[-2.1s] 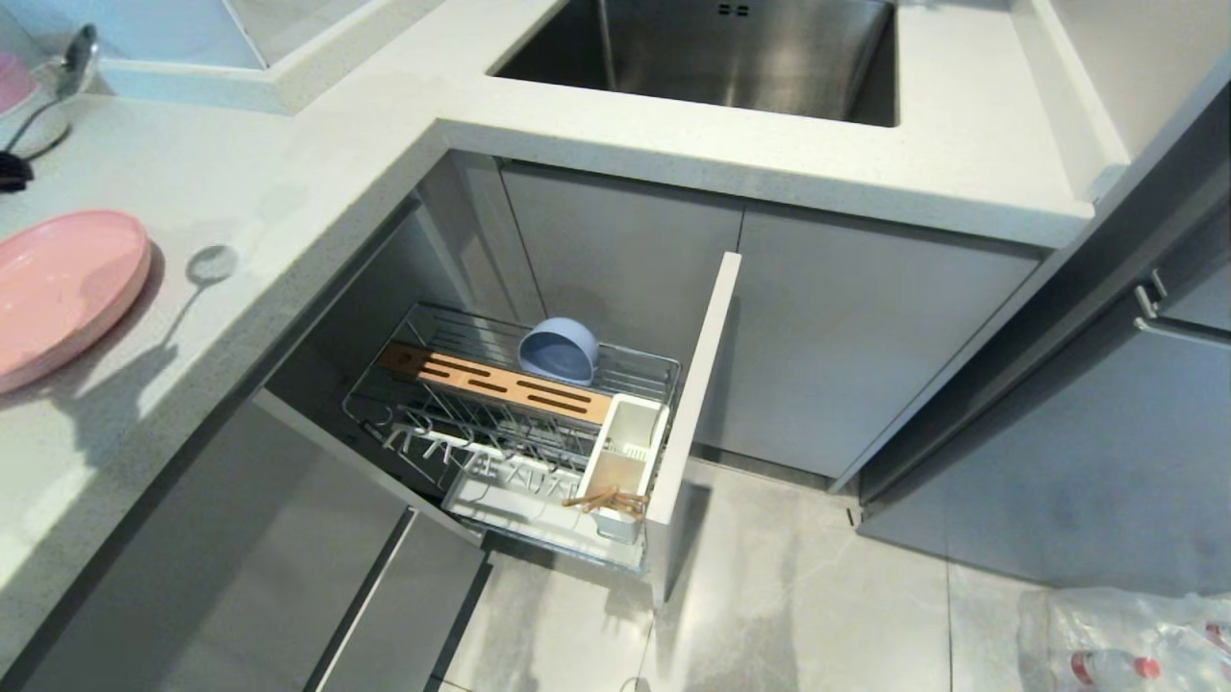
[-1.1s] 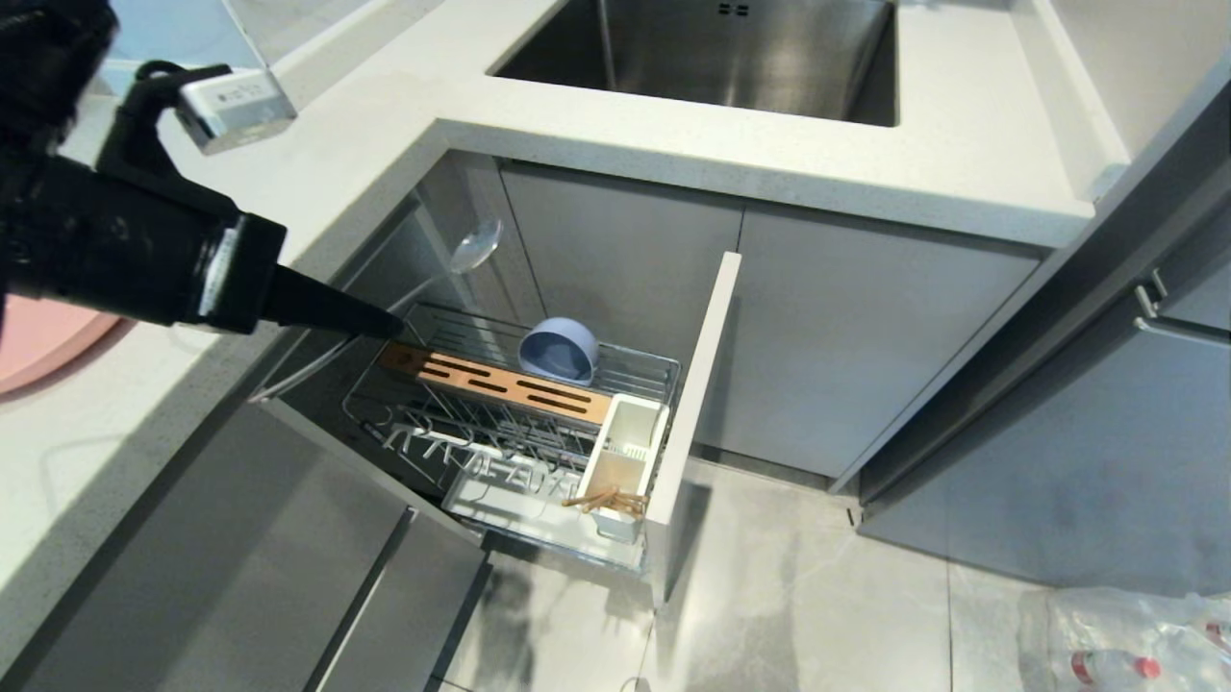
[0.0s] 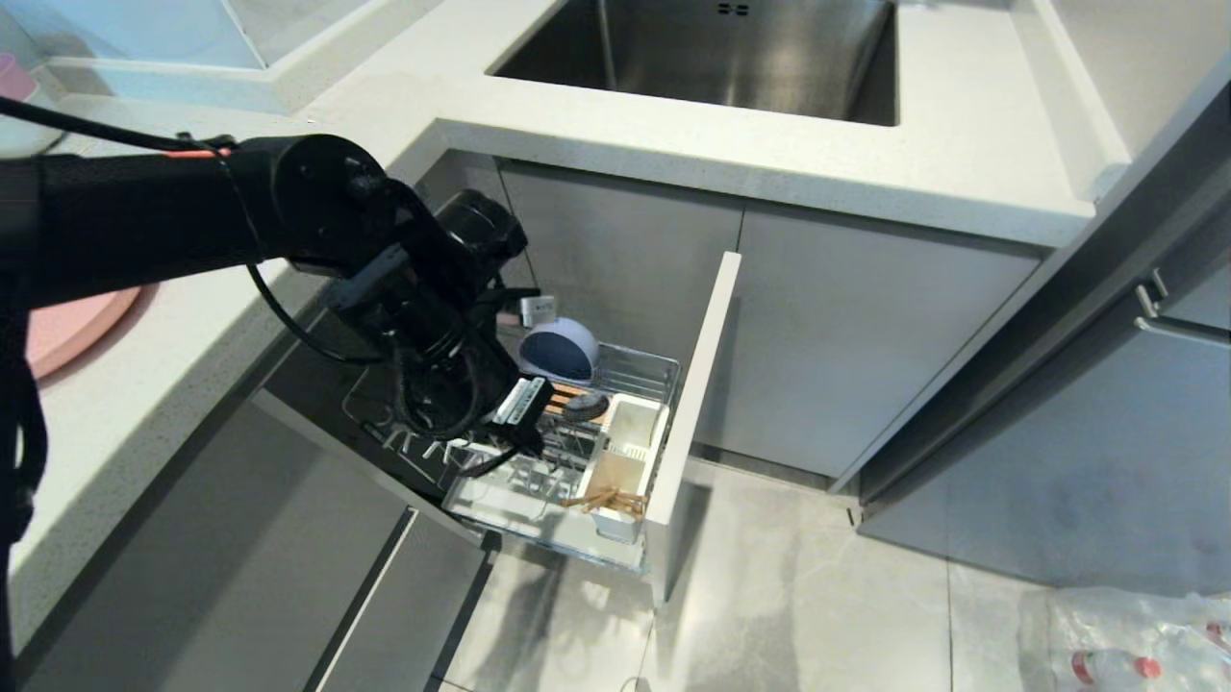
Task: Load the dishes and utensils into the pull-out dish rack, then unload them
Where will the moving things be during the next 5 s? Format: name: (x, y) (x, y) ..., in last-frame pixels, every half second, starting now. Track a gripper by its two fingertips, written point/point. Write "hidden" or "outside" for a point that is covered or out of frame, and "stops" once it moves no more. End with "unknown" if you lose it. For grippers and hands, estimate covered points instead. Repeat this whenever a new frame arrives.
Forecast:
metal spoon: (541, 423) (565, 454) (581, 454) (594, 448) (601, 446) (604, 448) (604, 453) stops
robot's left gripper: (531, 447)/(533, 447) (558, 471)/(560, 471) (575, 469)/(576, 469) (590, 462)/(592, 462) (599, 462)/(600, 463) (601, 466)/(603, 467) (606, 461)/(608, 461) (607, 461)/(608, 461) (605, 463)/(607, 463) (604, 464)/(606, 464) (582, 457)/(625, 467)

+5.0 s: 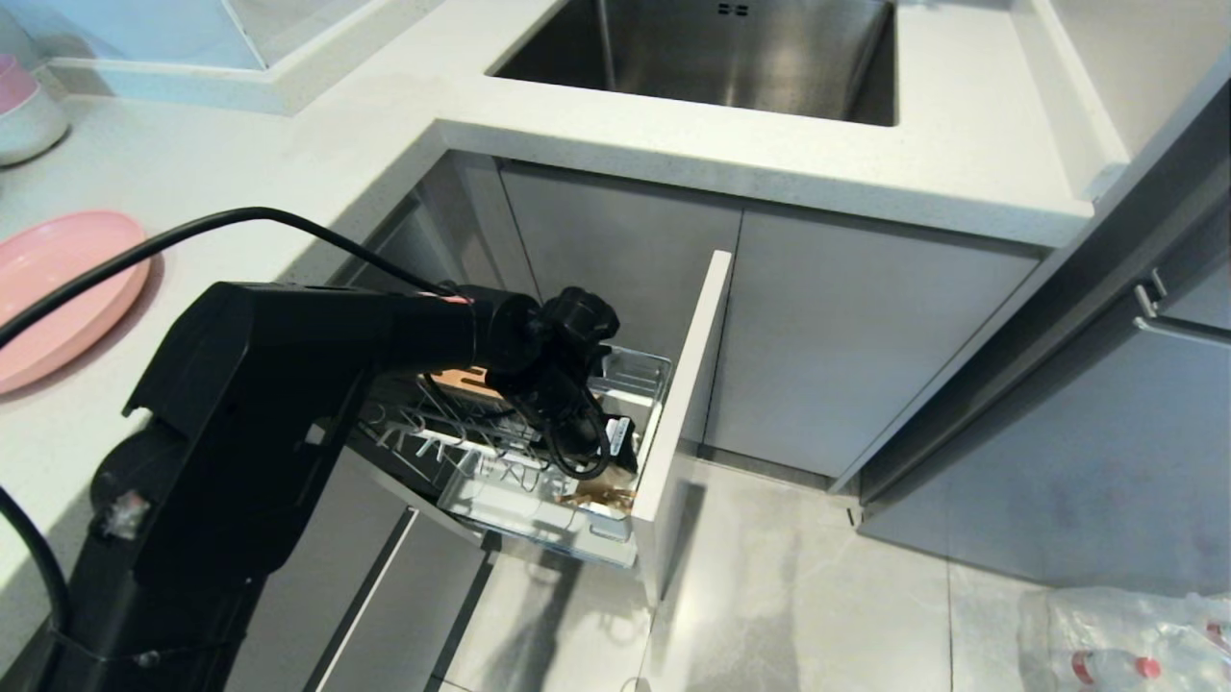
robot's left gripper: (582, 457)/(625, 467) (568, 447)/(631, 460) (573, 443)/(644, 455) (592, 451)/(669, 461) (578, 444)/(658, 455) (566, 422)/(647, 432) (559, 386)/(601, 389) (545, 326)/(546, 326) (432, 211)/(434, 210) (201, 111)/(204, 110) (18, 124)/(21, 123)

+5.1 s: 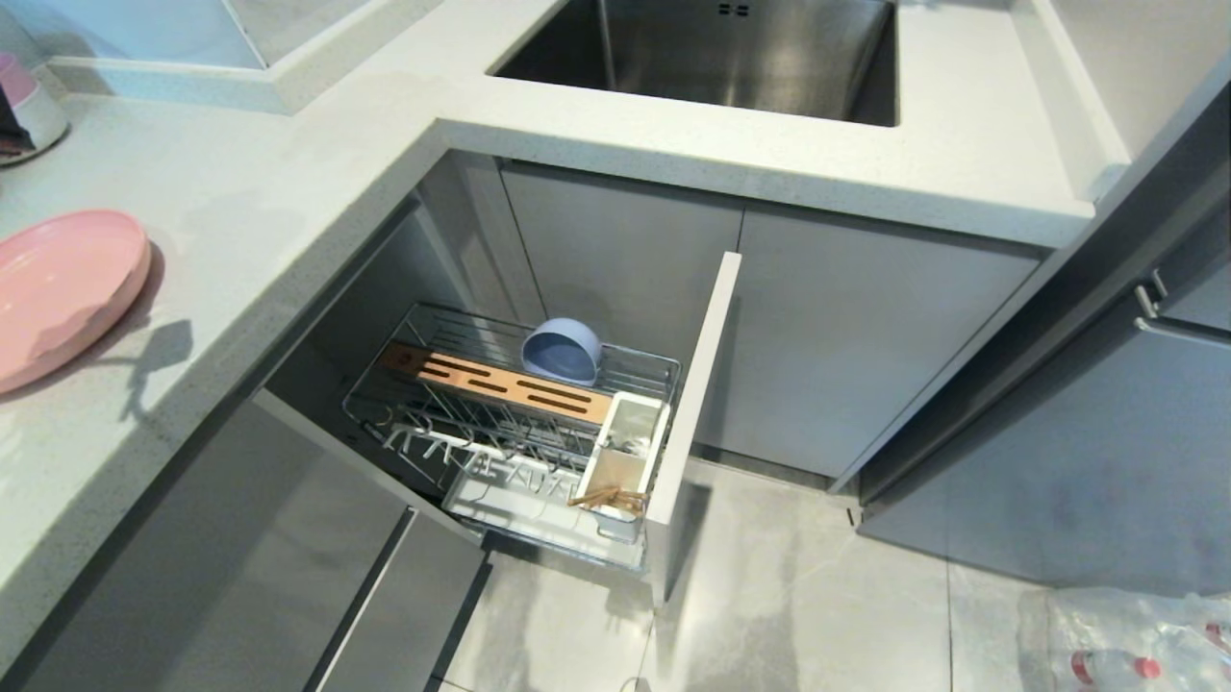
pink plate: (52, 300) (52, 300) (52, 300) (52, 300) (52, 300) (52, 300) (52, 300) (42, 293) (30, 289) (21, 280) (21, 240)
robot's left gripper: (18, 139)/(22, 139) (22, 186)/(25, 185) (38, 231)/(127, 220) (42, 246)/(162, 230) (53, 255)/(183, 238) (56, 260)/(188, 241) (60, 262)/(192, 244) (90, 259)/(159, 250) (121, 252)/(123, 252) (98, 256)/(100, 256) (52, 144)/(55, 143)

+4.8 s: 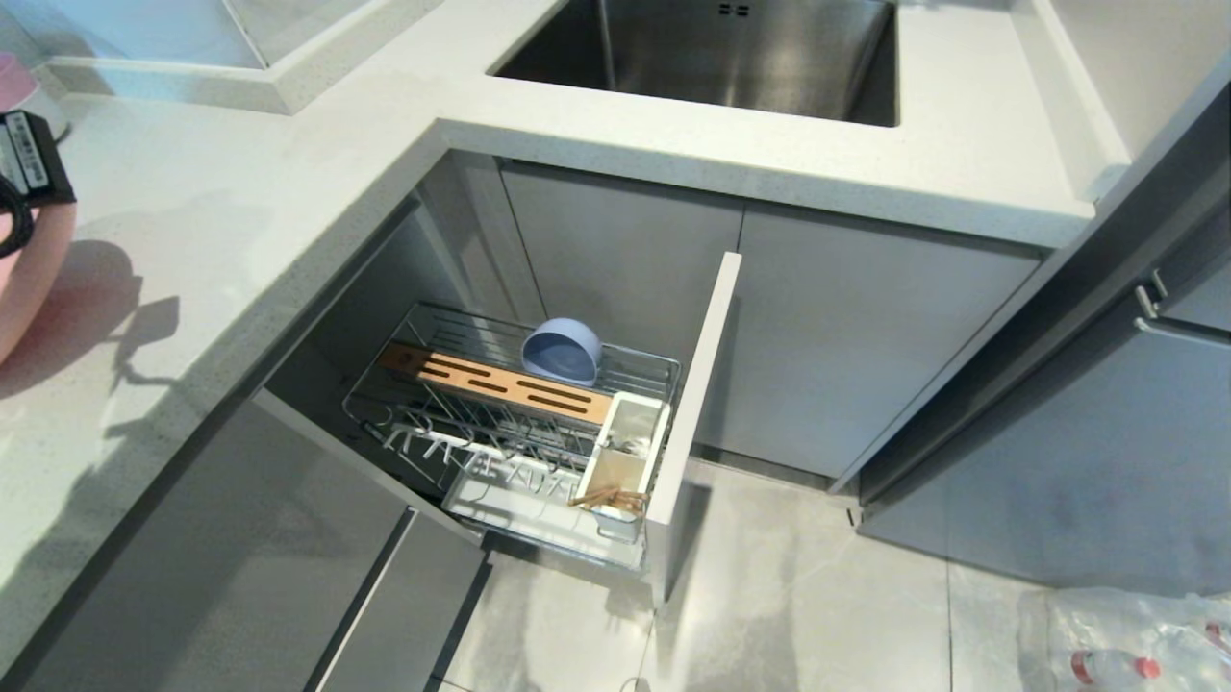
pink plate: (13, 263) (53, 196) (187, 125) (337, 161) (407, 245) (477, 330) (508, 374) (504, 383) (505, 385) (514, 378) (523, 374)
robot's left gripper: (62, 195)/(65, 195) (71, 84)/(74, 83) outside outside (428, 147)/(429, 145) (468, 215)/(469, 213) (473, 275)/(474, 273) (457, 283)/(458, 281) (480, 289)/(480, 287) (479, 279)/(479, 278) (493, 278)/(494, 276)

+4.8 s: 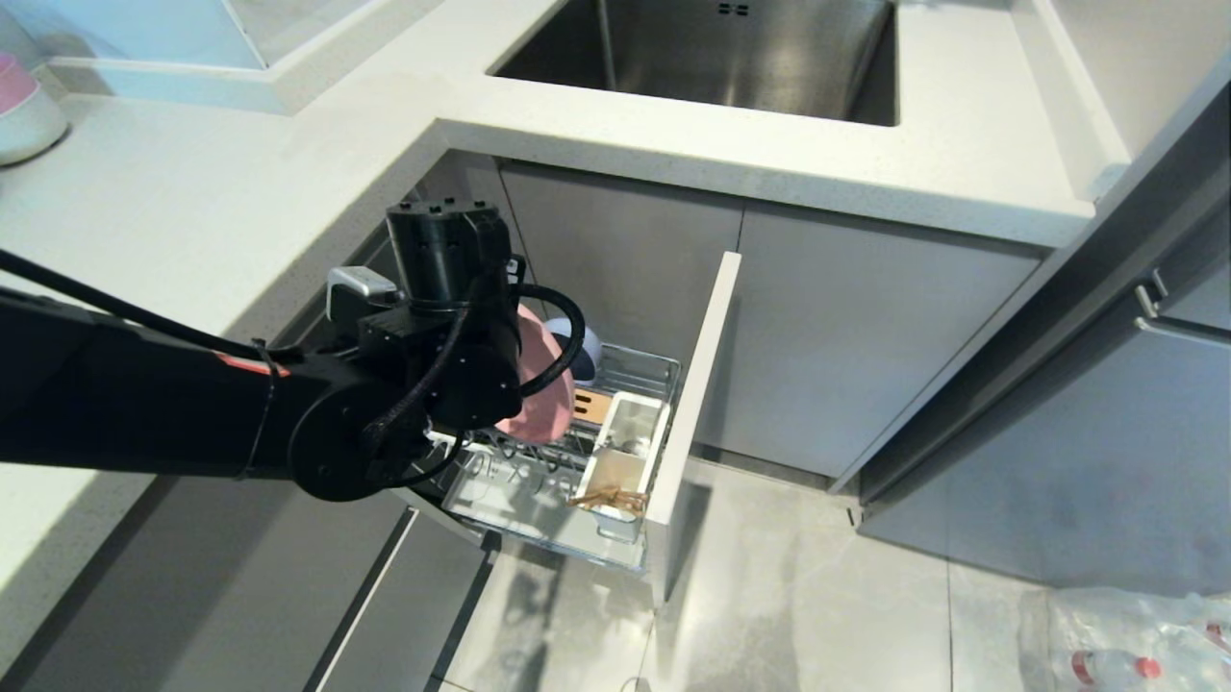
pink plate: (519, 373) (527, 375) (522, 380) (527, 387) (520, 395) (513, 398) (500, 394) (485, 391) (498, 380) (513, 383) (520, 394)
robot's left gripper: (488, 281)/(488, 279) (493, 286)/(494, 284) (487, 295)/(487, 294) (490, 297)/(490, 295) (485, 306)/(486, 304) (482, 319)/(482, 317) (470, 304)/(471, 302) (462, 294)/(462, 292) (465, 284)/(465, 282) (468, 291)/(468, 289) (480, 309)/(480, 308)

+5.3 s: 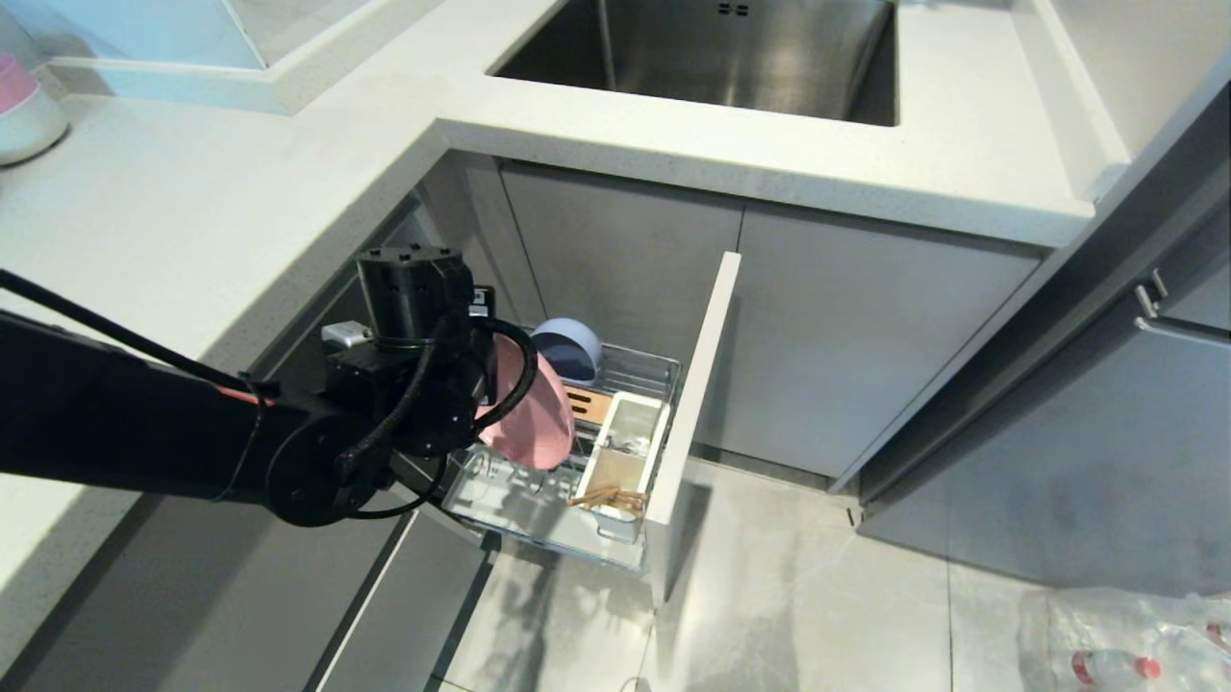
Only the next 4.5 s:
pink plate: (521, 400) (517, 366) (518, 372) (523, 381) (529, 390) (535, 404) (535, 412) stops
robot's left gripper: (482, 314)/(482, 313) (469, 284)/(468, 282) (467, 293)/(467, 291) (472, 310)/(472, 308) (480, 325)/(480, 323) (496, 351)/(496, 350) (494, 362)/(494, 360) (495, 372)/(495, 370) (494, 375)/(494, 373) (492, 395)/(496, 347)

